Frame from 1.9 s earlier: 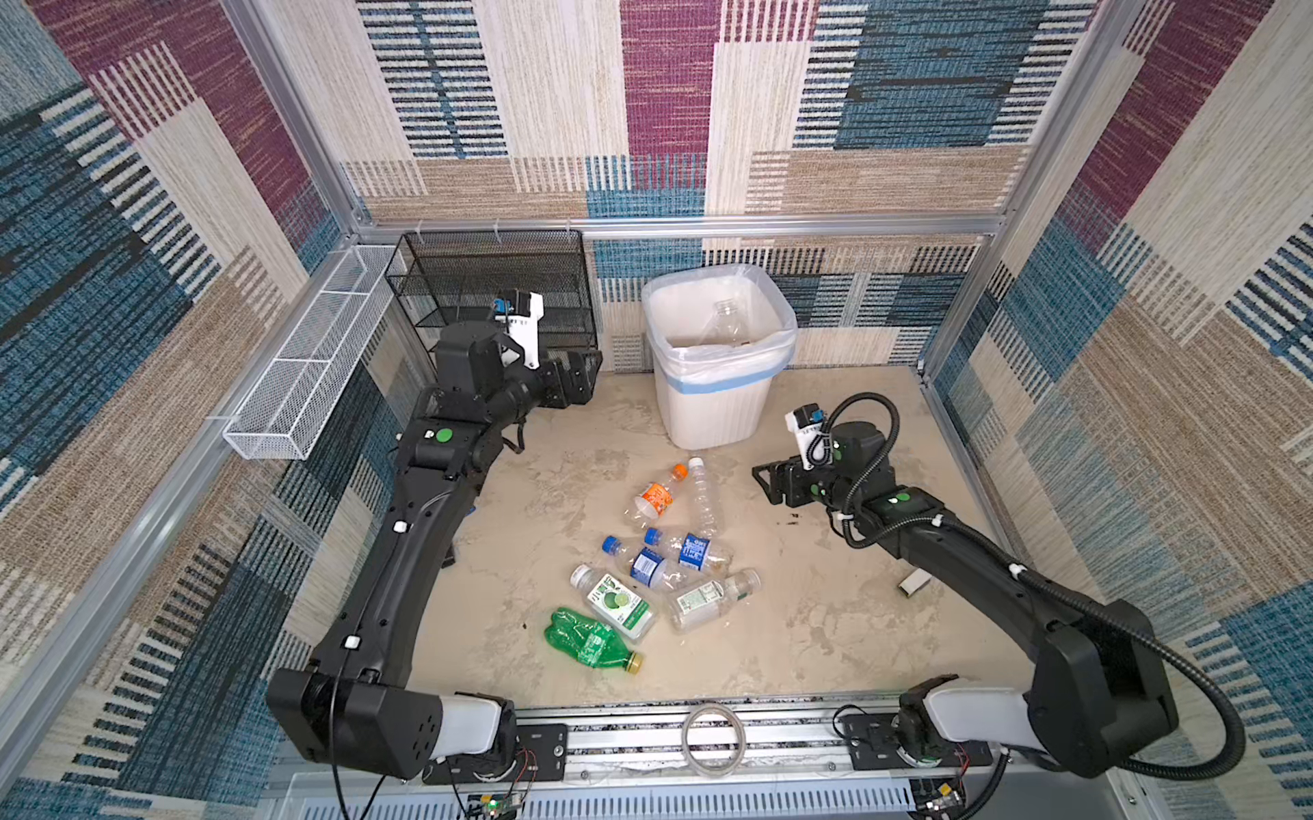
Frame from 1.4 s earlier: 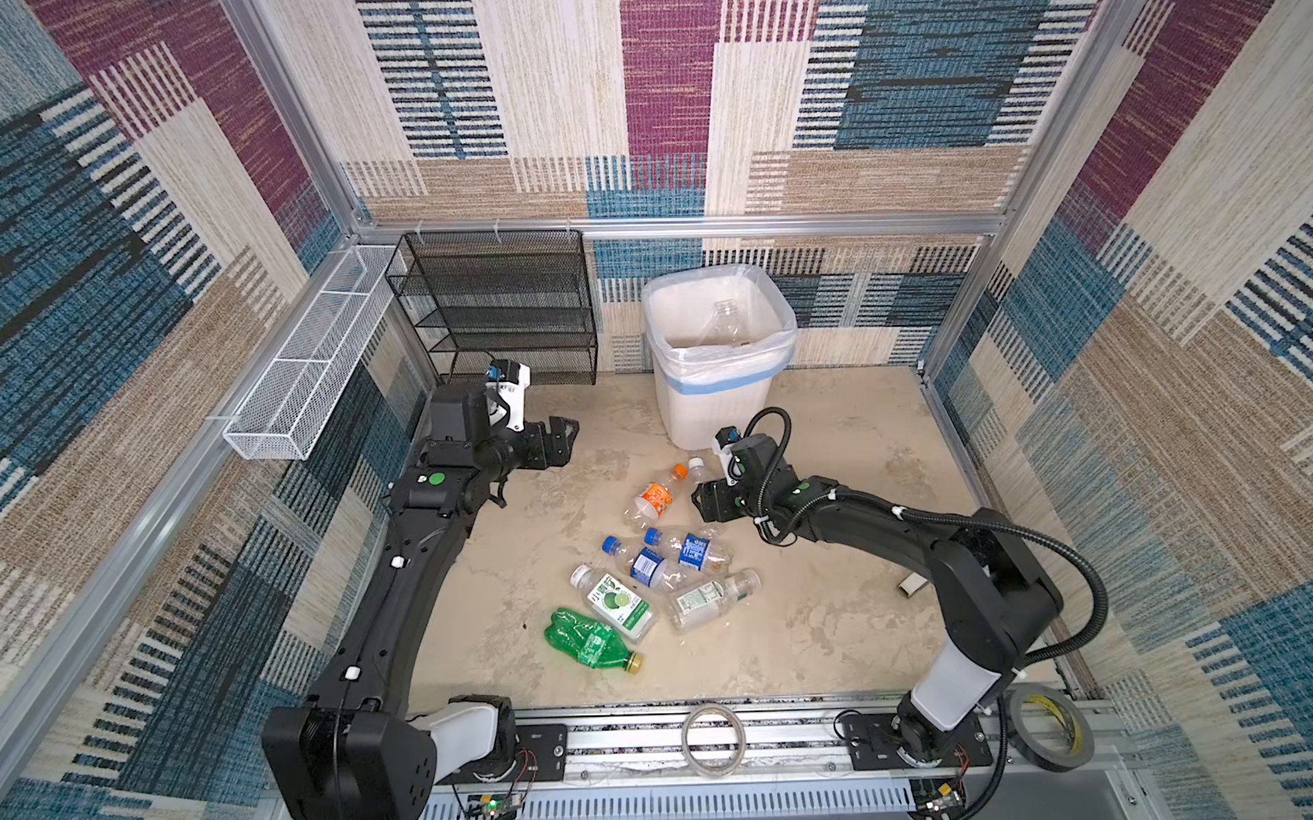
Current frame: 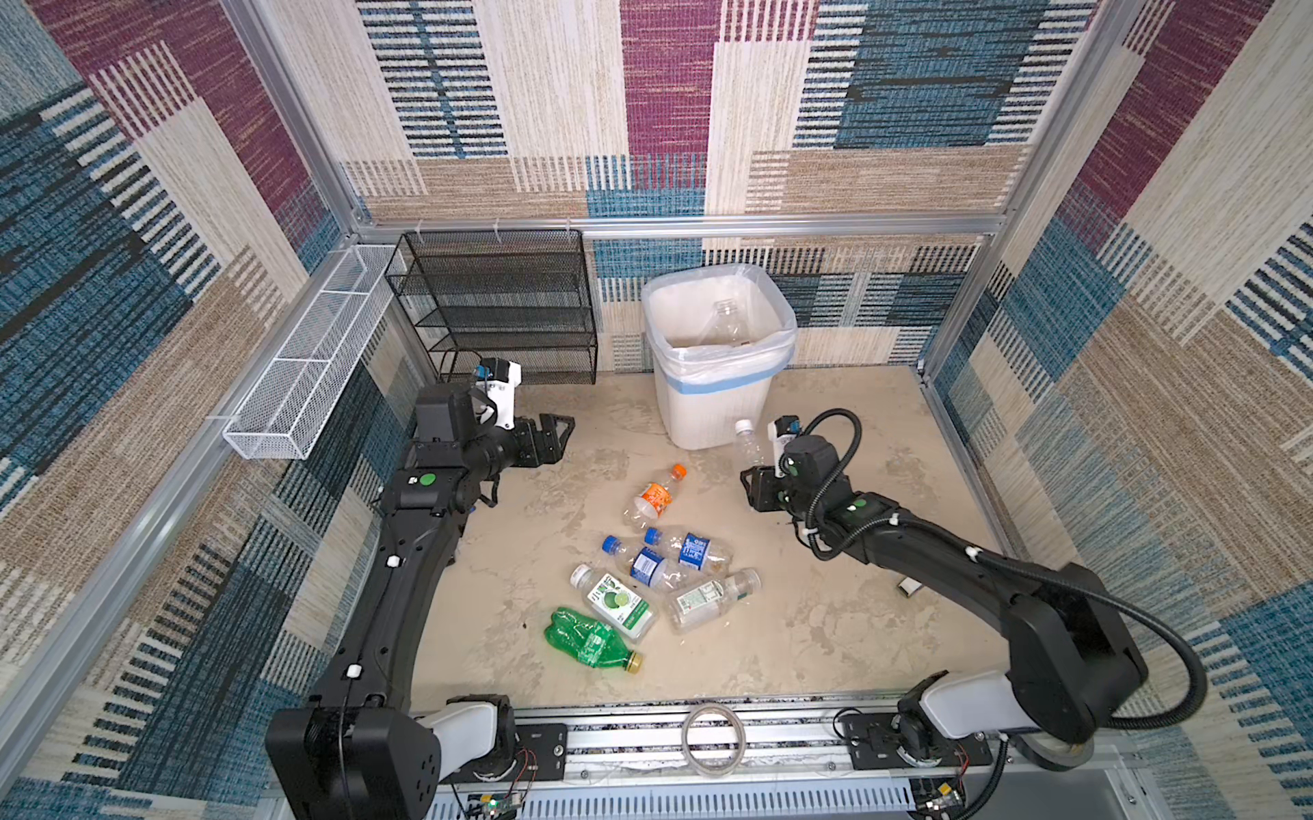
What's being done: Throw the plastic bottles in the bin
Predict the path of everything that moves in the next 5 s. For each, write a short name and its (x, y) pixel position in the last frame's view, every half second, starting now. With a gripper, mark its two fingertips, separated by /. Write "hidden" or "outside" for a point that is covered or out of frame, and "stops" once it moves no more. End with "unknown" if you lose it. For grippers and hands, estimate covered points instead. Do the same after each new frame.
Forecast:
clear bottle with white cap: (755, 461) (842, 385) (823, 337) (702, 331) stops
orange-label bottle: (656, 494) (656, 494) (656, 494) (656, 494) (656, 494) (655, 494) (653, 494) (645, 486) (629, 466) (595, 451) (581, 390)
left gripper: (574, 420)/(552, 416) (590, 425)/(564, 424) (611, 438)/(586, 438) (631, 459)/(609, 455) (656, 480)/(638, 468) (667, 497)/(648, 481) (663, 508)/(639, 491) (655, 503)/(630, 486) (638, 484)/(615, 471) (611, 468)/(575, 461) (606, 410)/(558, 407)
right gripper: (743, 476)/(765, 469) (824, 402)/(860, 407) (823, 318)/(862, 330) (771, 298)/(797, 303) (832, 386)/(856, 389) (853, 426)/(878, 435) (846, 430)/(870, 438) (838, 442)/(860, 448) (830, 451)/(851, 454) stops

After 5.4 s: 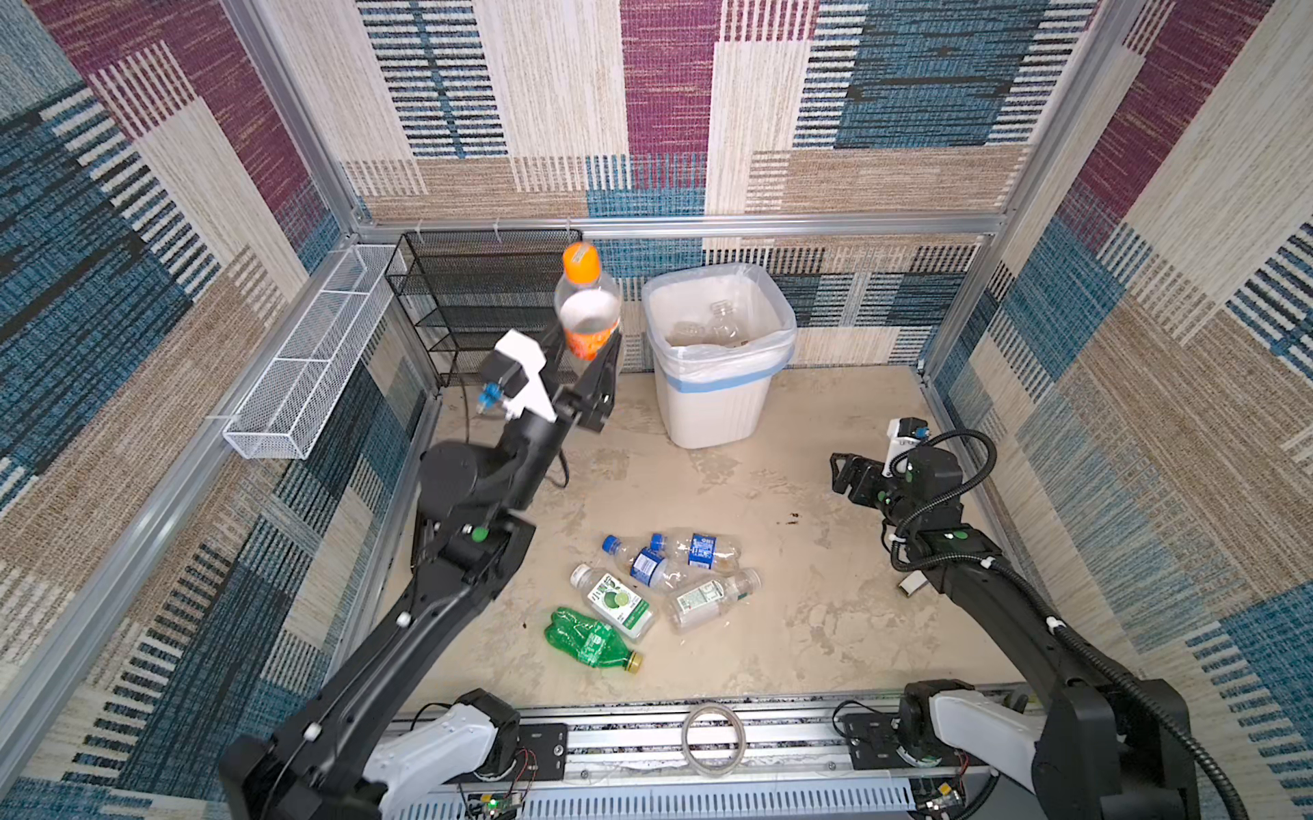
orange-label bottle: (587, 307) (722, 336) hidden hidden hidden hidden hidden hidden hidden hidden hidden
blue-label bottle: (697, 549) (697, 549) (697, 549) (697, 549) (697, 549) (697, 545) (697, 531) (732, 474) (786, 418) (853, 363) (820, 304)
left gripper: (620, 332)/(564, 332) (714, 258)/(687, 262) (663, 330)/(638, 332) (604, 405)/(582, 401) (593, 435)/(572, 428) (591, 435)/(570, 428) (591, 435)/(570, 428) (592, 435)/(571, 429) (595, 437)/(572, 430) (598, 437)/(575, 431) (604, 450)/(579, 446)
right gripper: (831, 455)/(853, 457) (835, 459)/(858, 463) (784, 476)/(804, 474) (721, 519)/(741, 506) (700, 558)/(712, 537) (697, 558)/(710, 535) (695, 543)/(710, 523) (723, 488)/(745, 474) (769, 435)/(802, 433) (827, 376)/(873, 383) (822, 292)/(864, 305)

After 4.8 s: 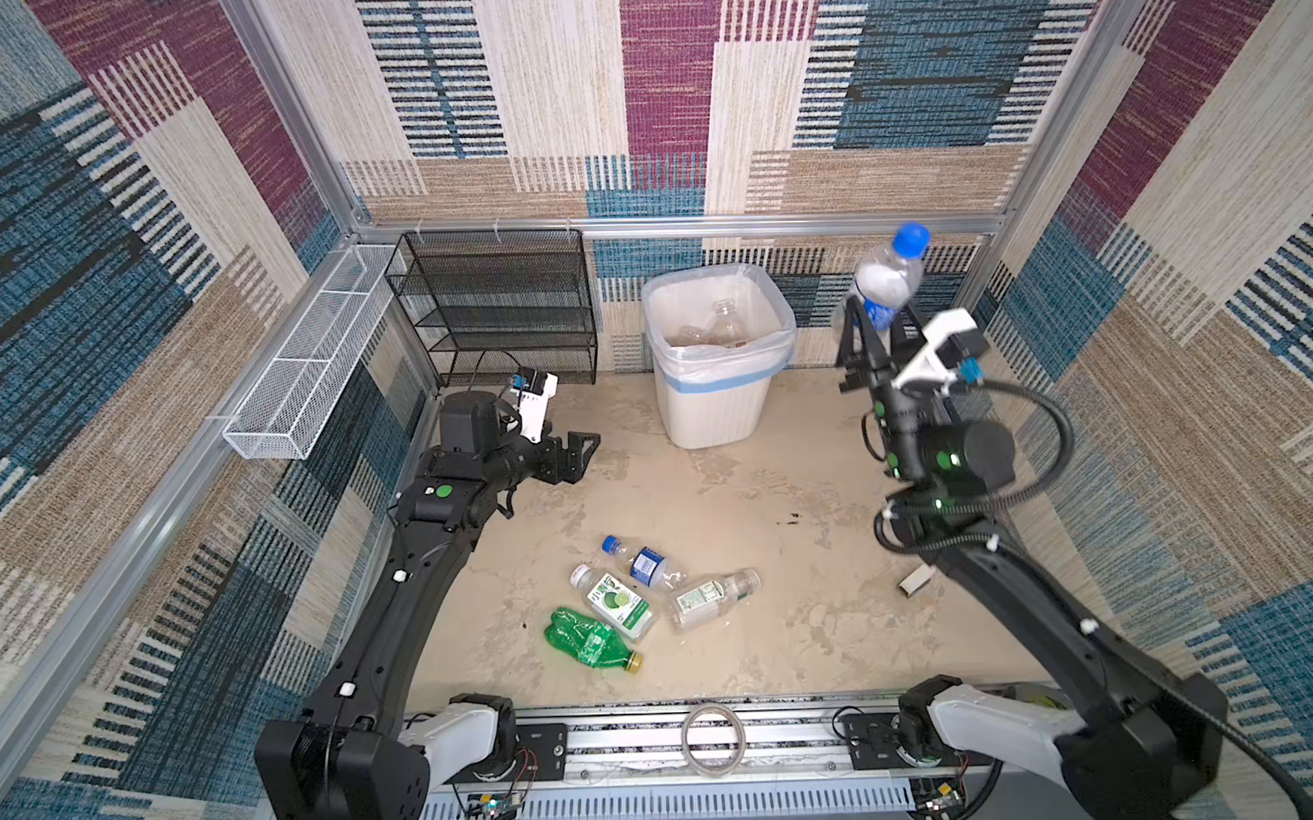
blue-label bottle: (884, 287) (693, 338) (683, 335) stops
blue-label bottle: (644, 564) (644, 564) (644, 564) (647, 560) (653, 551) (656, 535) (654, 508) (653, 481) (613, 435) (606, 332) (687, 287)
left gripper: (601, 437)/(577, 433) (609, 476)/(585, 471) (638, 527)/(617, 512) (664, 556)/(645, 533) (671, 552)/(651, 533) (674, 540)/(653, 524) (672, 517)/(651, 501) (669, 495)/(649, 478) (638, 449)/(603, 443) (639, 342)/(591, 347) (716, 269)/(683, 269)
right gripper: (851, 299)/(903, 312) (763, 279)/(788, 293) (790, 374)/(812, 380) (804, 415)/(825, 419) (813, 421)/(834, 425) (819, 428)/(840, 432) (820, 438)/(841, 442) (820, 447)/(843, 451) (825, 442)/(848, 448) stops

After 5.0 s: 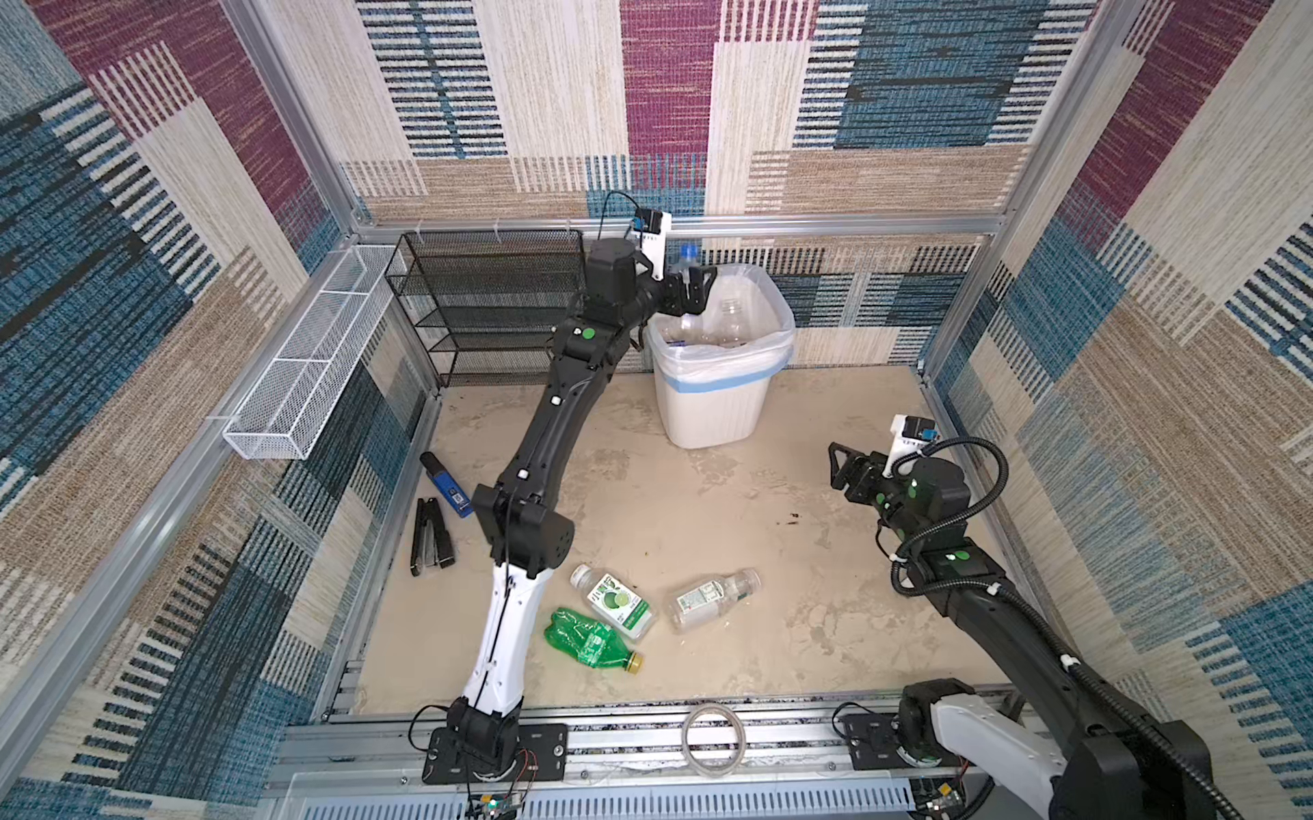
blue-label bottle: (687, 287) (703, 325) (708, 338) stops
clear bottle with pale label: (710, 599) (710, 599) (710, 599) (710, 599) (703, 592) (691, 578) (683, 568) (682, 568) (686, 567) (722, 562) (769, 494)
left gripper: (716, 269)/(683, 269) (691, 238)/(637, 224) (642, 357)/(609, 363) (604, 428)/(580, 427) (583, 455)/(563, 451) (576, 451)/(554, 448) stops
right gripper: (831, 443)/(856, 451) (825, 446)/(848, 453) (775, 488)/(796, 488) (720, 571)/(743, 551) (704, 601)/(702, 572) (701, 579)/(675, 558) (697, 539)/(676, 530) (698, 553)/(677, 546) (696, 578)/(667, 574) (730, 576)/(702, 572) (749, 506)/(782, 498)

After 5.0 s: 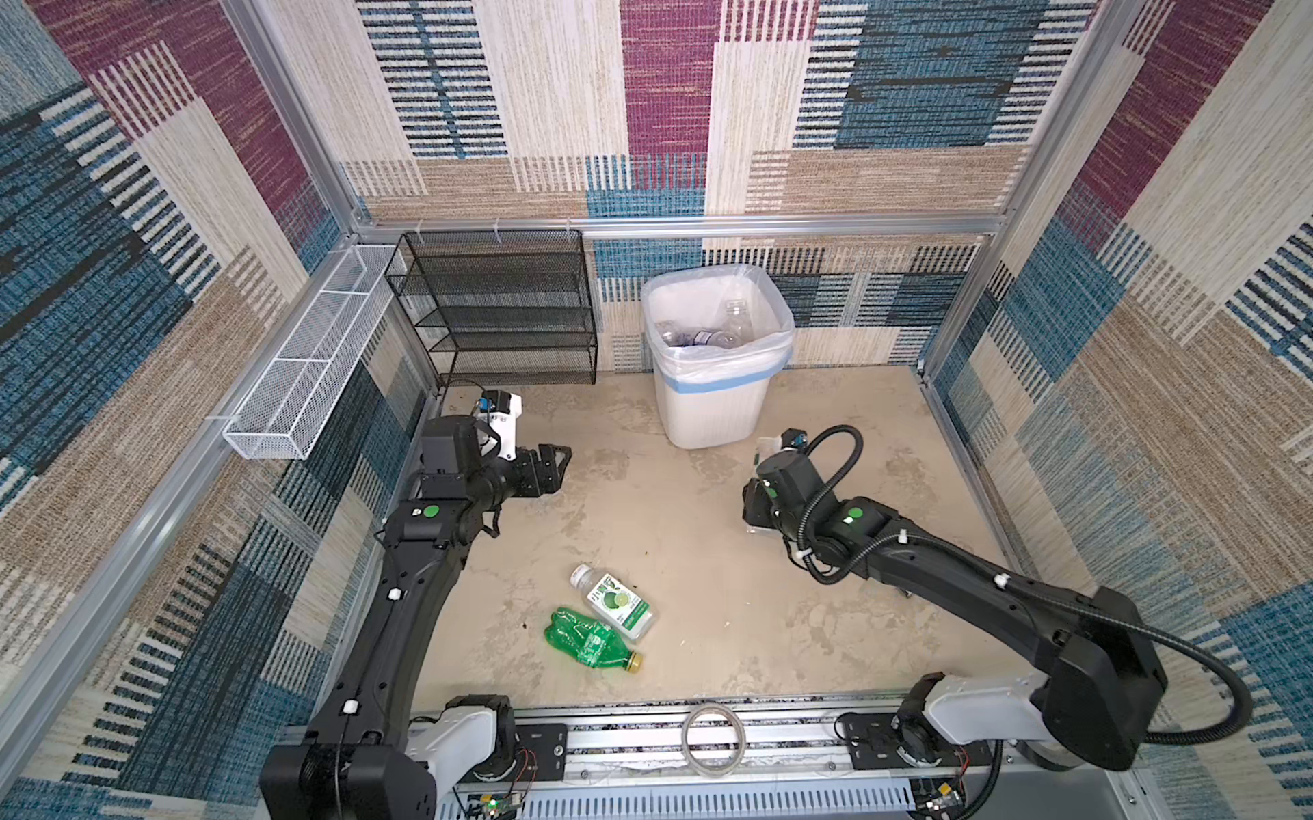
clear bottle with pale label: (769, 494) (839, 410) (856, 343) (747, 337) (689, 334) stops
green bottle with yellow cap: (591, 640) (591, 640) (591, 640) (591, 640) (591, 640) (591, 640) (593, 640) (606, 596) (612, 550) (611, 535) (613, 535)
bottle with lime label: (613, 601) (613, 601) (613, 601) (613, 601) (613, 601) (613, 601) (613, 599) (650, 566) (657, 560) stops
left gripper: (572, 449)/(550, 445) (579, 451)/(554, 449) (580, 460)/(553, 459) (567, 517)/(537, 511) (558, 588)/(527, 574) (571, 621)/(544, 601) (568, 642)/(579, 603) (594, 593)/(609, 567) (600, 546)/(621, 528) (607, 535)/(620, 510) (609, 537)/(612, 510)
right gripper: (749, 506)/(782, 498) (817, 412)/(858, 426) (840, 340)/(893, 359) (780, 317)/(814, 329) (773, 336)/(796, 344) (783, 363)/(805, 373) (788, 369)/(810, 379) (800, 374)/(823, 385) (814, 381)/(838, 390) (819, 387)/(843, 396) (819, 393)/(843, 401)

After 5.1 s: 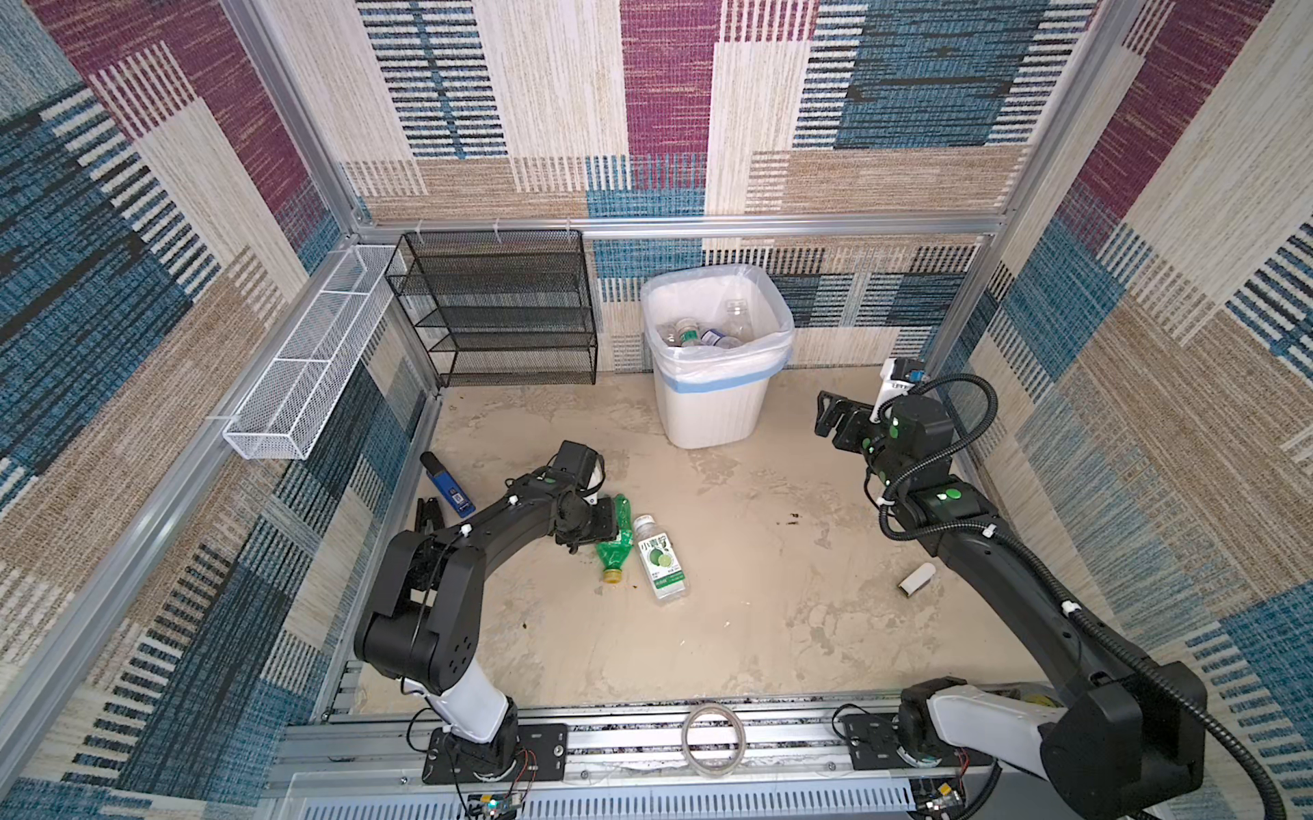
green bottle with yellow cap: (613, 535) (616, 533) (616, 533) (613, 533) (613, 533) (611, 530) (604, 512) (565, 445) (577, 305) hidden hidden
left gripper: (609, 537)/(611, 510) (609, 539)/(609, 512) (603, 541)/(605, 512) (613, 533)/(613, 504) (602, 524)/(628, 512) (593, 518)/(629, 509) (585, 496)/(620, 486) (579, 412)/(545, 421) (594, 270)/(543, 280) (627, 252)/(584, 262) (650, 246)/(613, 256)
right gripper: (819, 394)/(843, 402) (819, 398)/(843, 404) (819, 398)/(843, 406) (819, 402)/(843, 408) (822, 403)/(845, 411) (823, 404)/(845, 412) (825, 411)/(847, 420) (825, 429)/(847, 436) (821, 429)/(843, 435) (809, 438)/(831, 442) (800, 445)/(823, 447)

